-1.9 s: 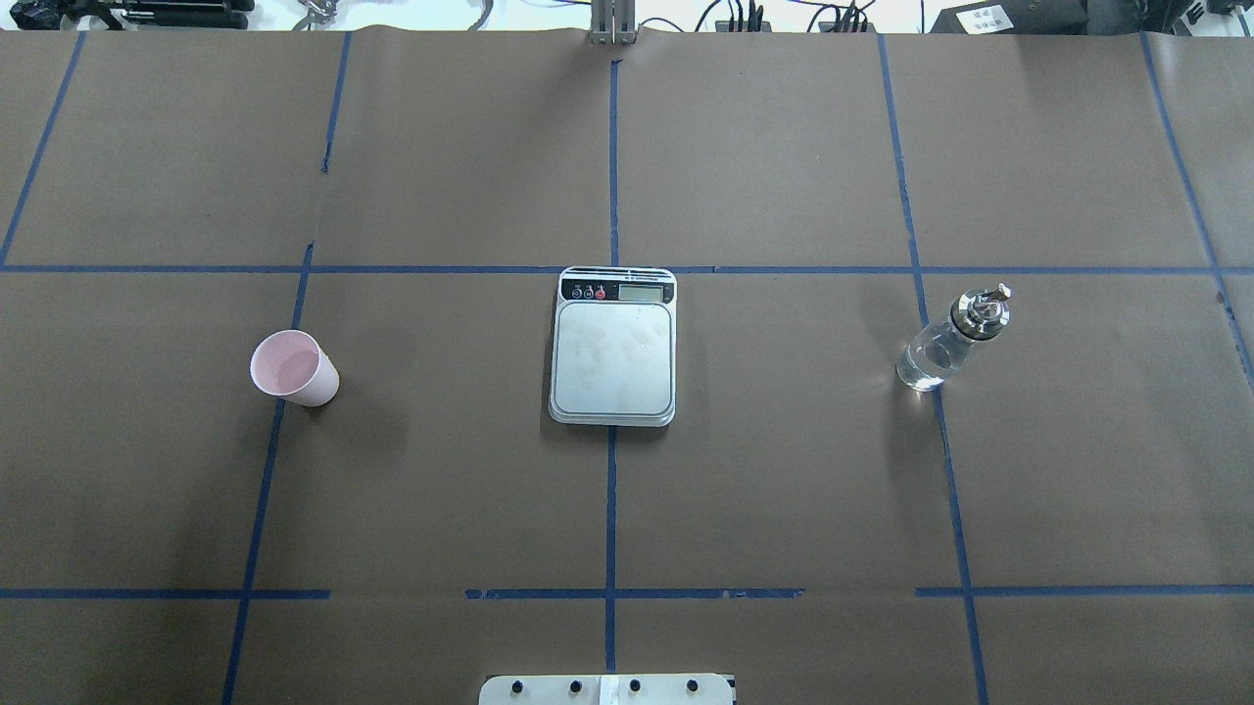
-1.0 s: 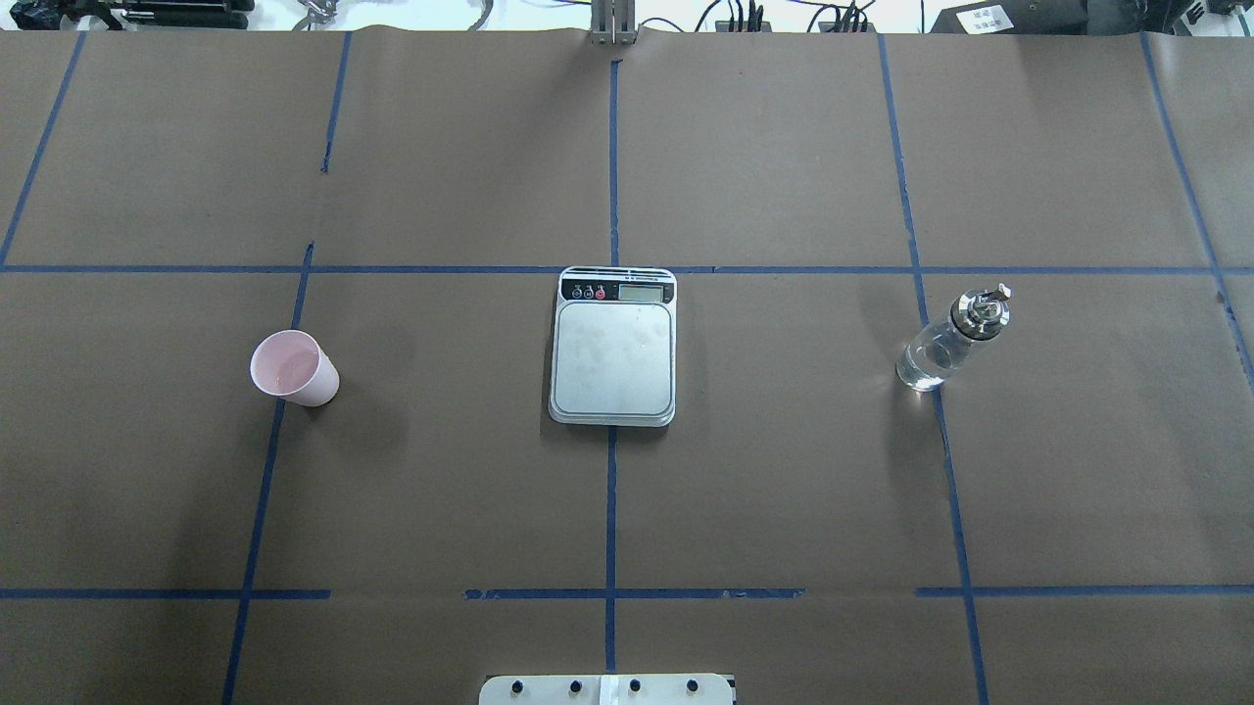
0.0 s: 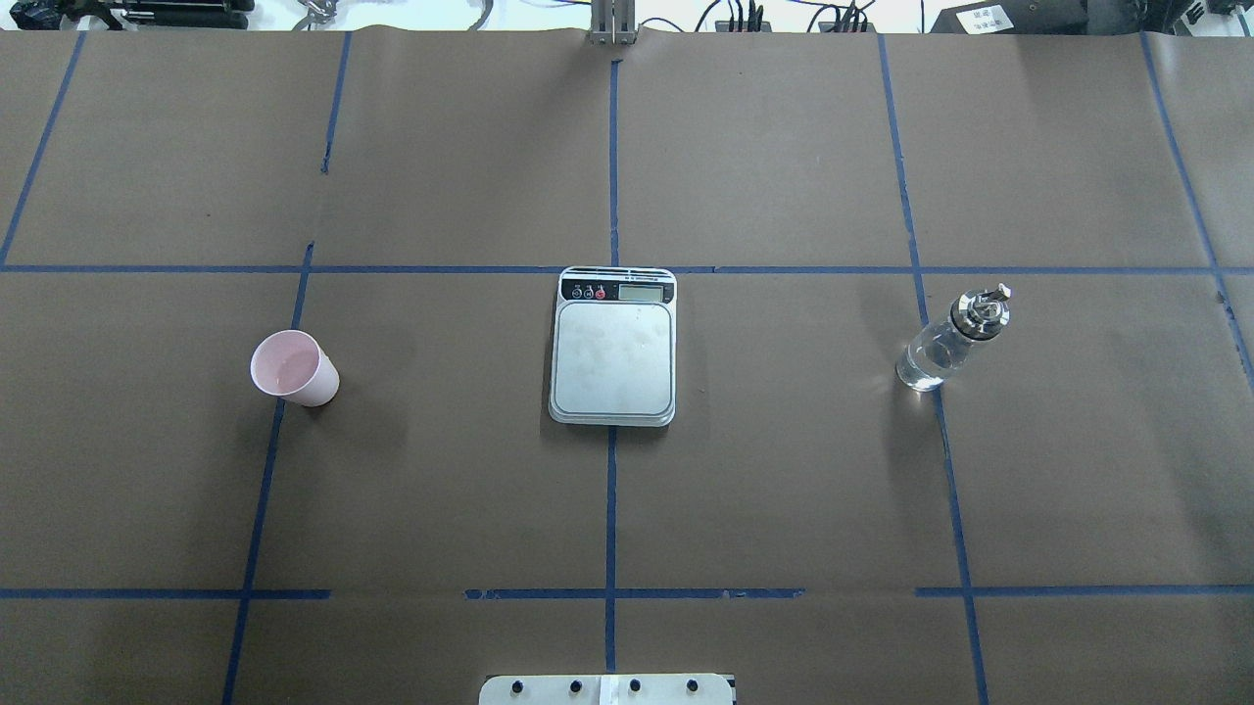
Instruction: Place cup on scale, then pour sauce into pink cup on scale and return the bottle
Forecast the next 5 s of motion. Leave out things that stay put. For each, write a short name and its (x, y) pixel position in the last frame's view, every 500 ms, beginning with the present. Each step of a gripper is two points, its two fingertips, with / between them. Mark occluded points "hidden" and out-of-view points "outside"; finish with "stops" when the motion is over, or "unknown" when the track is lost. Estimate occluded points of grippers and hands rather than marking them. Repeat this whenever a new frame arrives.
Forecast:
pink cup: (294, 368) (294, 368) (294, 368) (294, 368) (294, 368) (294, 368) (299, 372) (377, 336) (514, 307) (598, 317) (613, 328)
robot's left gripper: outside outside (35, 206)/(91, 231) (130, 269)/(198, 280) (187, 324)/(245, 336) (233, 361)/(287, 372) (255, 373)/(286, 380) (306, 354)/(308, 354) (476, 296)/(478, 296) (577, 303)/(579, 303) (587, 323)/(589, 323)

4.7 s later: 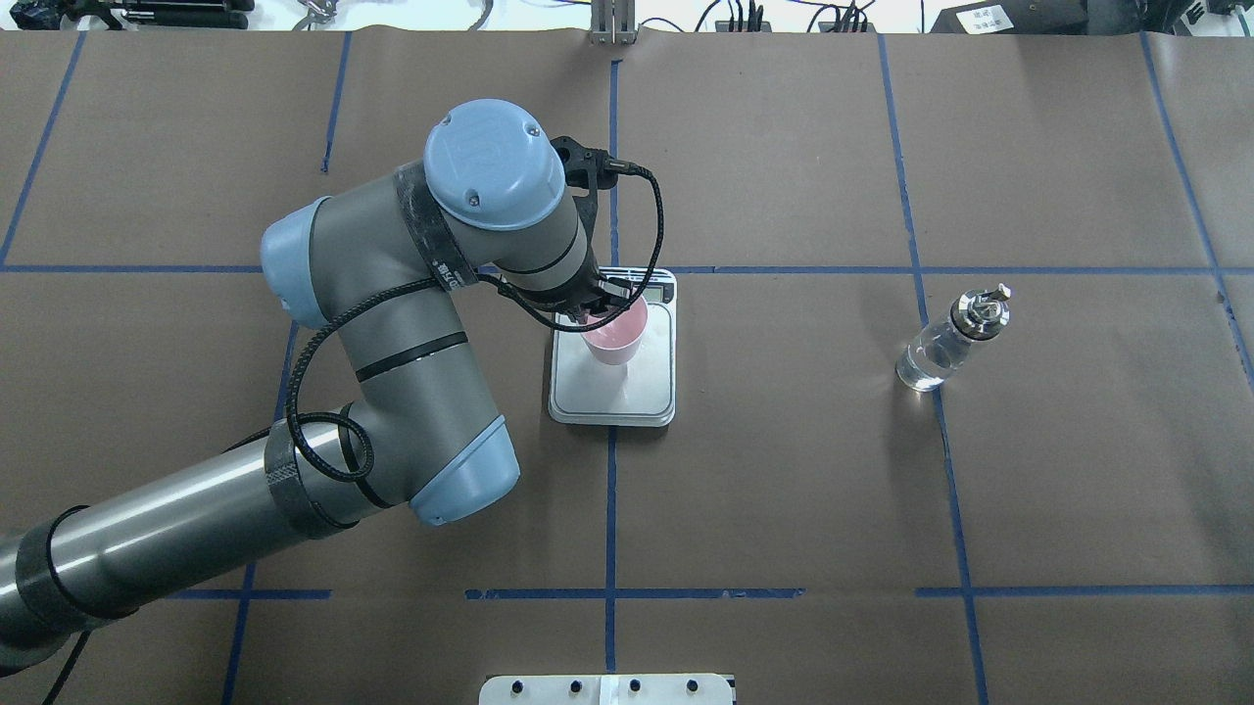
robot's left gripper: (584, 314)/(586, 315) (587, 323)/(591, 324) (553, 317)/(607, 325) (456, 278)/(533, 300) (207, 205)/(284, 250) outside outside outside stops
robot's right gripper: outside outside outside outside (1205, 247)/outside (1063, 279)/(1135, 280) (967, 337)/(1051, 336) (908, 385)/(990, 383) (907, 396)/(980, 393) (908, 388)/(982, 385) (909, 373)/(984, 366)

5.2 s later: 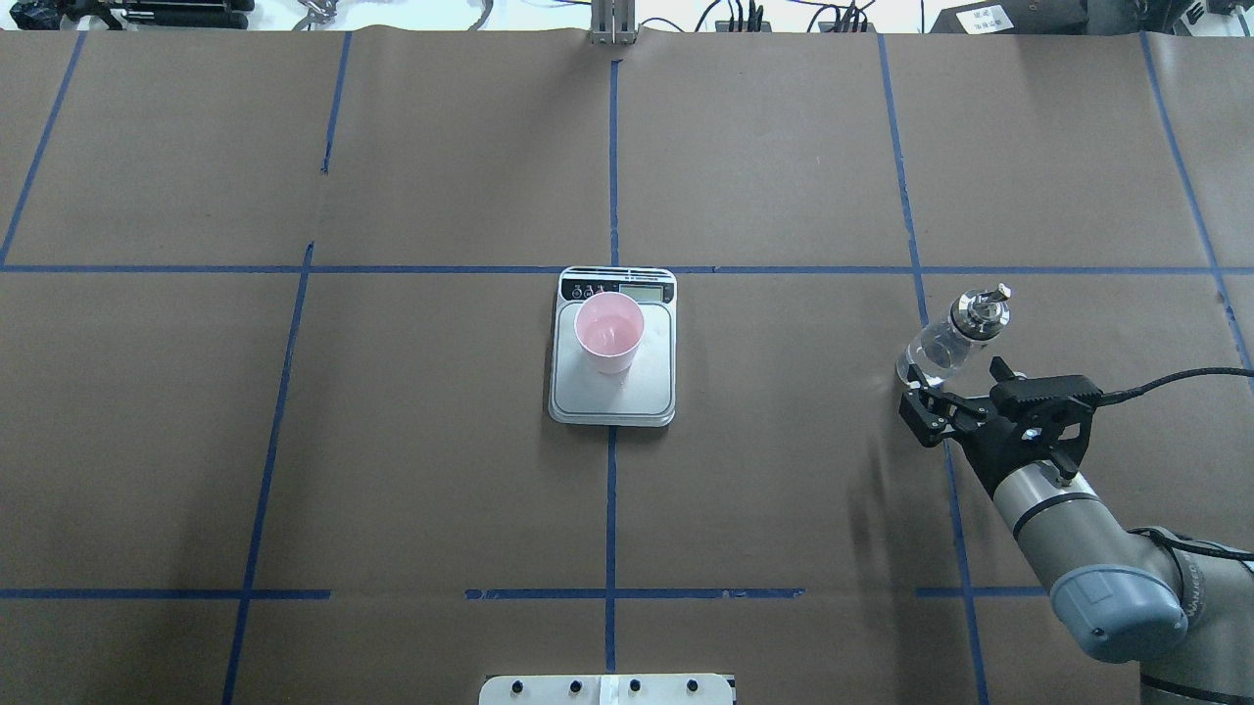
clear glass bottle with metal spout: (950, 343) (950, 343) (950, 343) (950, 343) (945, 341) (938, 333) (917, 324) (911, 321) (908, 320) (894, 313) (863, 299)
robot's right gripper: (912, 368)/(988, 361) (918, 351)/(994, 346) (912, 331)/(988, 328) (917, 320)/(994, 317) (921, 306)/(978, 304) (913, 295)/(967, 294) (890, 287)/(945, 284) (884, 286)/(939, 282) (878, 283)/(936, 269) (837, 271)/(895, 250) (820, 265)/(878, 242)

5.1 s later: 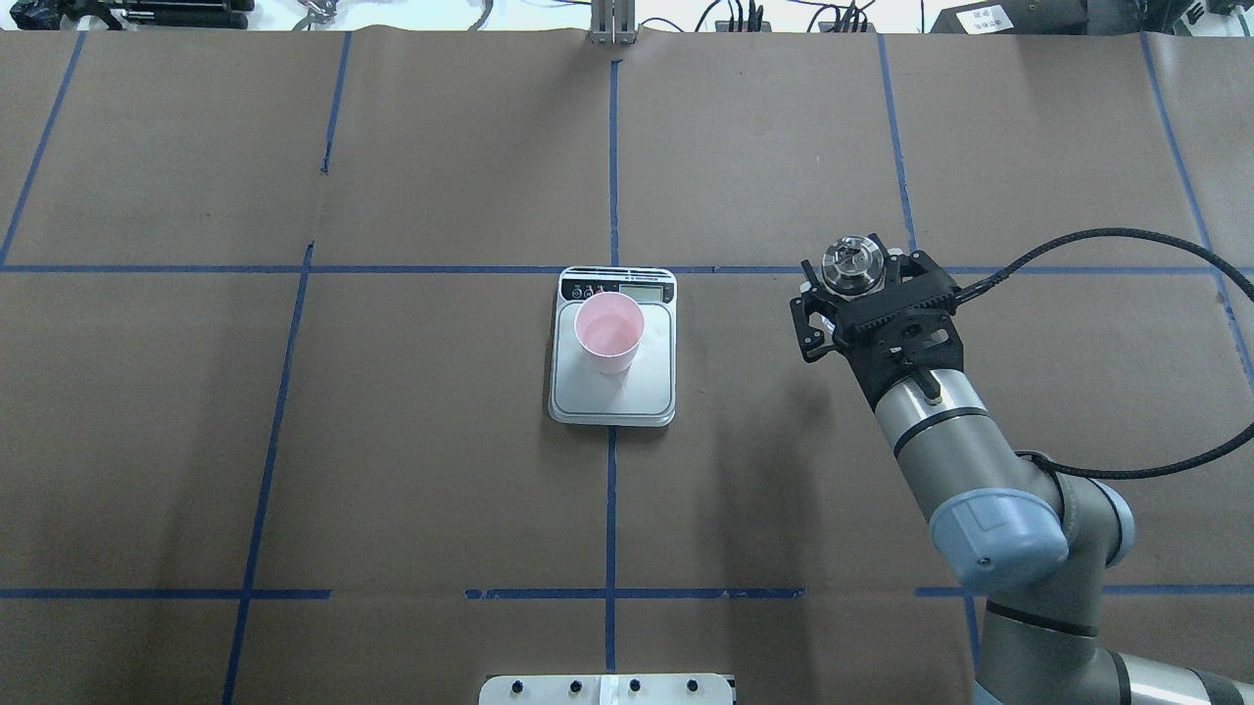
clear glass bottle with metal spout: (856, 296) (830, 289) (805, 281) (788, 286) (777, 283) (767, 275) (758, 267) (756, 261) stops
robot's right gripper: (807, 264)/(865, 241) (752, 261)/(805, 231) (754, 266)/(793, 229) (735, 281)/(764, 244) (720, 278)/(740, 239) (711, 274)/(724, 236) (714, 269)/(720, 231) (718, 262)/(717, 225) stops

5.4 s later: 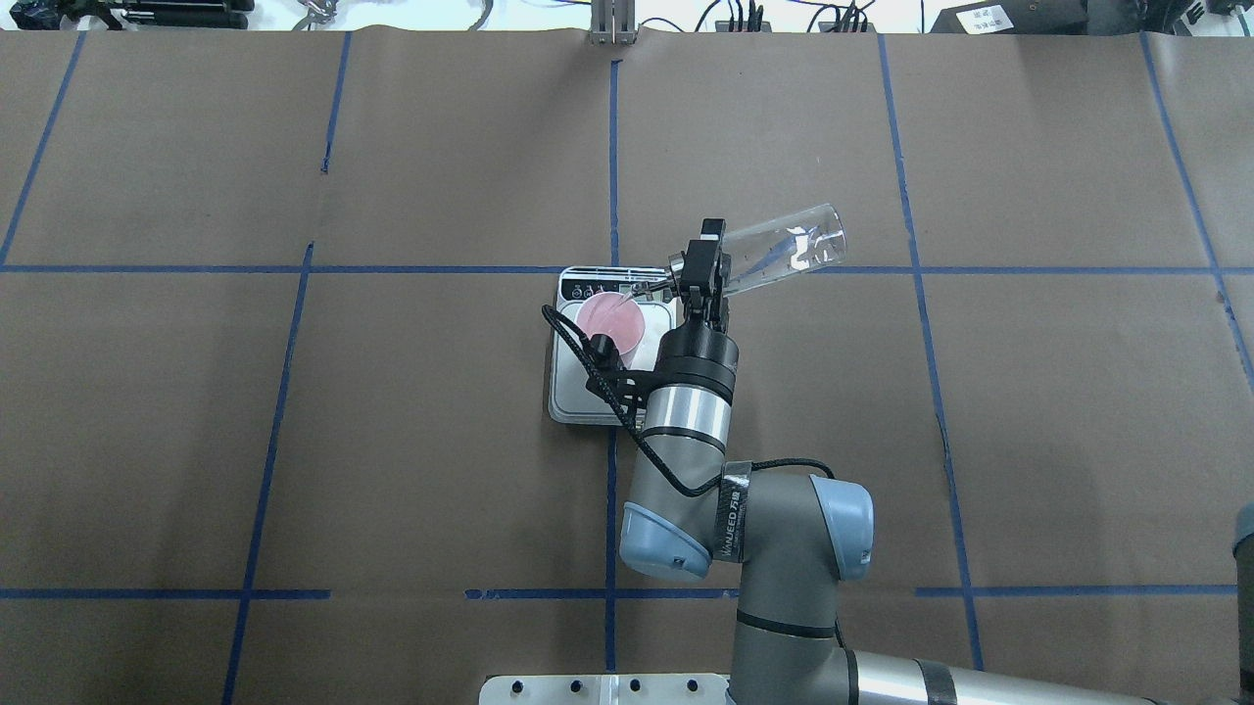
clear glass bottle with metal spout: (758, 257) (758, 257) (758, 257) (754, 258) (744, 266) (725, 281) (706, 290) (737, 294) (794, 297) (849, 300) (894, 305)
robot's right gripper: (719, 258)/(714, 221) (720, 258)/(715, 222) (719, 258)/(715, 222) (713, 257)/(716, 220) (700, 261)/(713, 223) (676, 275)/(709, 239) (665, 276)/(712, 247) (666, 254)/(723, 236) (710, 265)/(768, 255) (826, 259)/(882, 259) (875, 264)/(930, 269)

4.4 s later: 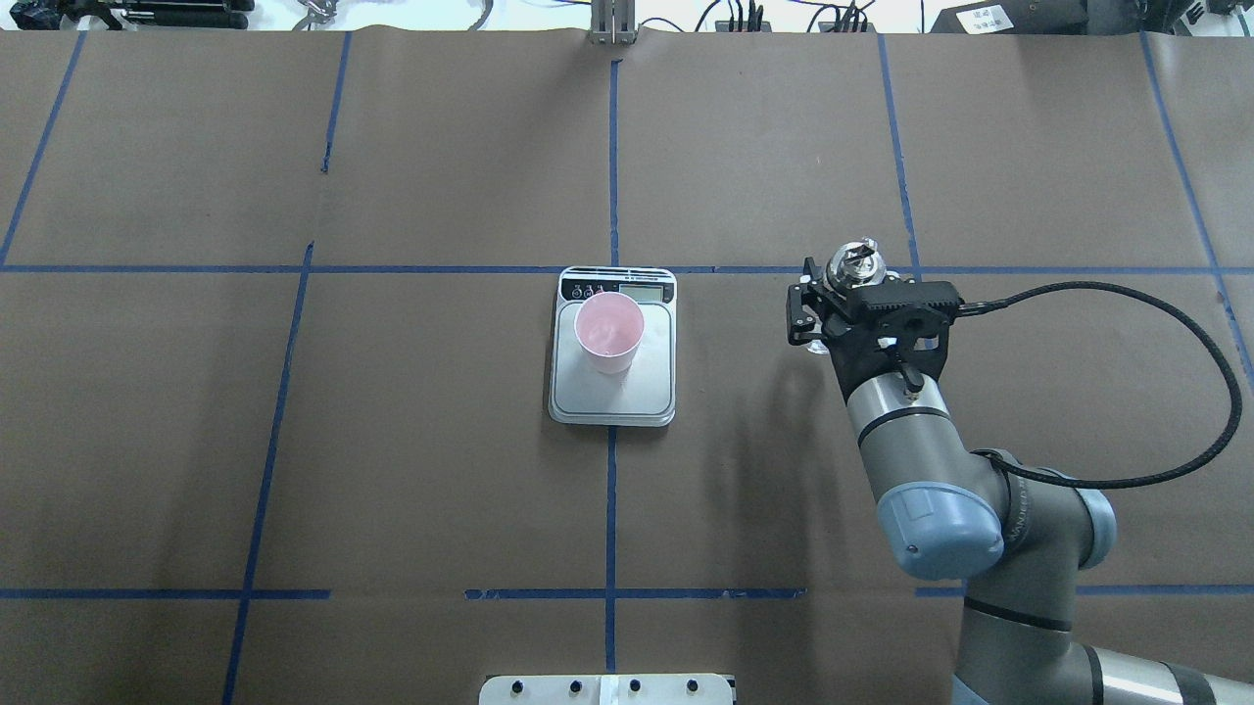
clear glass bottle with metal spout: (841, 300) (887, 303) (923, 316) (930, 323) stops
robot's right gripper: (810, 262)/(867, 260) (867, 260)/(921, 266) (902, 277)/(956, 282) (910, 283)/(964, 288) (913, 285)/(967, 290) (907, 290)/(974, 299) (910, 293)/(984, 302) (903, 292)/(978, 299) (902, 293)/(977, 299) (884, 302)/(960, 305) (876, 321)/(952, 322)

